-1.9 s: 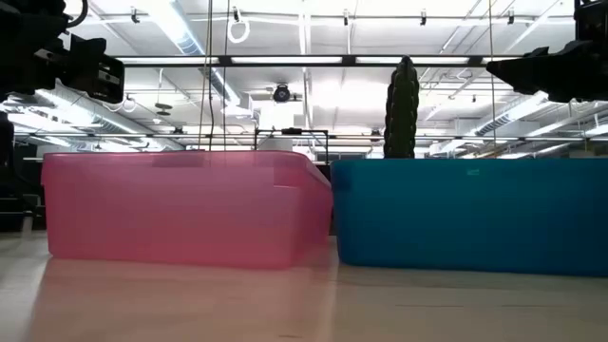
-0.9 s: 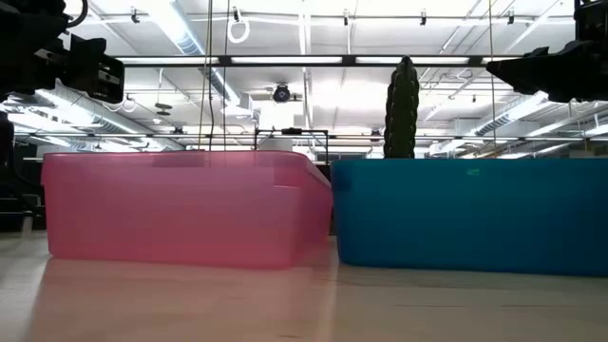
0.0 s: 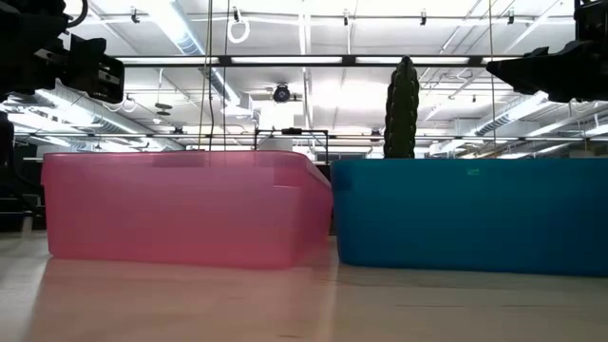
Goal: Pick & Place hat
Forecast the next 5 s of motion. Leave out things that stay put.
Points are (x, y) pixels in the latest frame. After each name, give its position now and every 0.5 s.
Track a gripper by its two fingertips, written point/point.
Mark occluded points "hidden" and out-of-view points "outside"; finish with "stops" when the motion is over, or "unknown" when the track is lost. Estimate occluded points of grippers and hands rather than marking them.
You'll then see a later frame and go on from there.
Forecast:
robot's right gripper: (499, 68)/(487, 68) (499, 68)/(487, 68) (499, 68)/(487, 68) (499, 68)/(487, 68) (499, 68)/(487, 68) (499, 68)/(487, 68) (499, 68)/(487, 68) (499, 68)/(487, 68) (499, 68)/(487, 68) (498, 67)/(487, 67) outside

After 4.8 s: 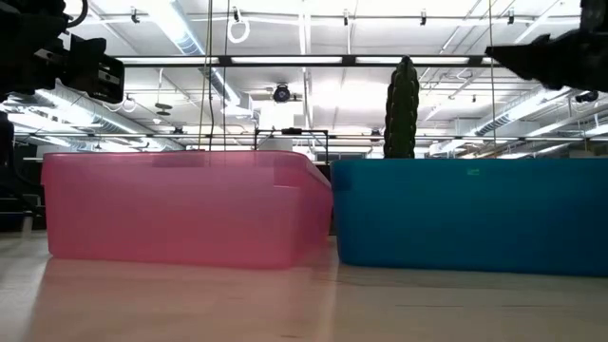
robot's right gripper: (492, 50)/(487, 49) outside outside outside outside outside outside outside outside outside outside

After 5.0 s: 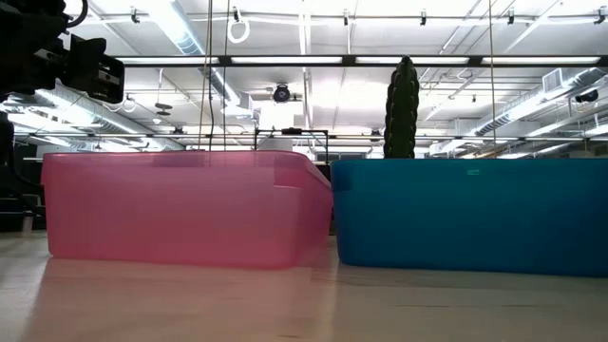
dark baseball cap: hidden hidden hidden hidden hidden hidden hidden (550, 82) (490, 122) (447, 164) (452, 180)
robot's right gripper: outside outside outside outside outside outside outside (604, 43)/(604, 43) (486, 96)/(486, 96) (472, 142)/(472, 142) (476, 154)/(475, 154)

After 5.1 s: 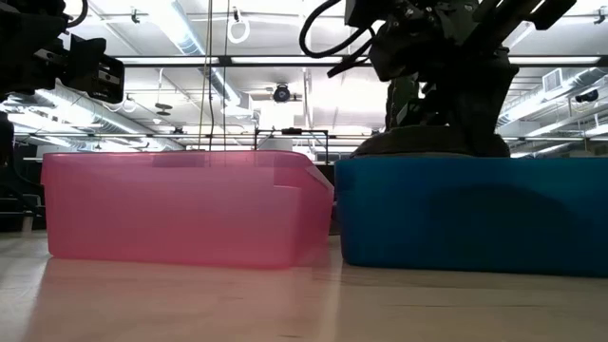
dark baseball cap: (454, 182) (450, 184) (466, 208) (476, 221) (489, 239) stops
robot's right gripper: (481, 152)/(480, 153) (468, 152)/(465, 153) (469, 167)/(467, 168) (484, 162)/(476, 167) (520, 149)/(501, 163) (482, 154)/(483, 158) (473, 121)/(486, 125) (517, 171)/(530, 171) (515, 201)/(528, 201) (522, 212)/(523, 212) (509, 171)/(510, 171)

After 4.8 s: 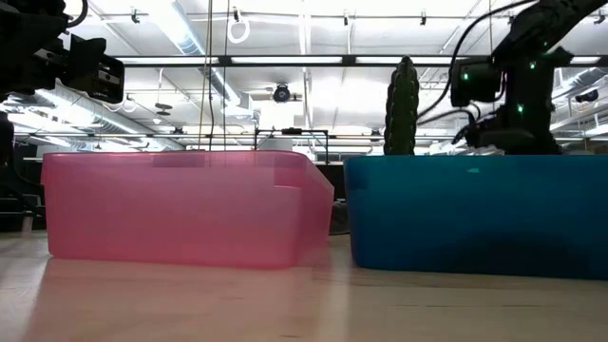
dark baseball cap: hidden (503, 143) (468, 123) (461, 123) (459, 157) (481, 203) (494, 230) stops
robot's right gripper: (522, 201)/(522, 201) (489, 124)/(489, 124) (476, 102)/(476, 102) (464, 83)/(464, 83) (464, 141)/(464, 141) (466, 202)/(464, 202) (465, 148)/(446, 151) (315, 38)/(327, 41) (313, 31)/(328, 39) (316, 95)/(326, 108) (294, 142)/(306, 149)

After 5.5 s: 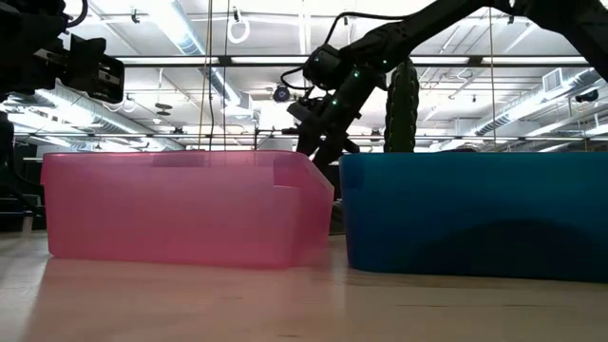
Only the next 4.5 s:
grey baseball cap: (323, 217) (323, 217) (324, 215) (324, 212) (323, 177) (345, 119) (398, 106) (430, 115) (425, 169) (427, 179)
robot's right gripper: (297, 163)/(310, 169) (295, 176)/(307, 182) (305, 200)/(317, 203) (314, 207)/(316, 207) (314, 162)/(314, 162) (344, 86)/(344, 86) (410, 80)/(410, 80) (436, 76)/(436, 76) (483, 212)/(483, 212) (473, 173)/(468, 178)

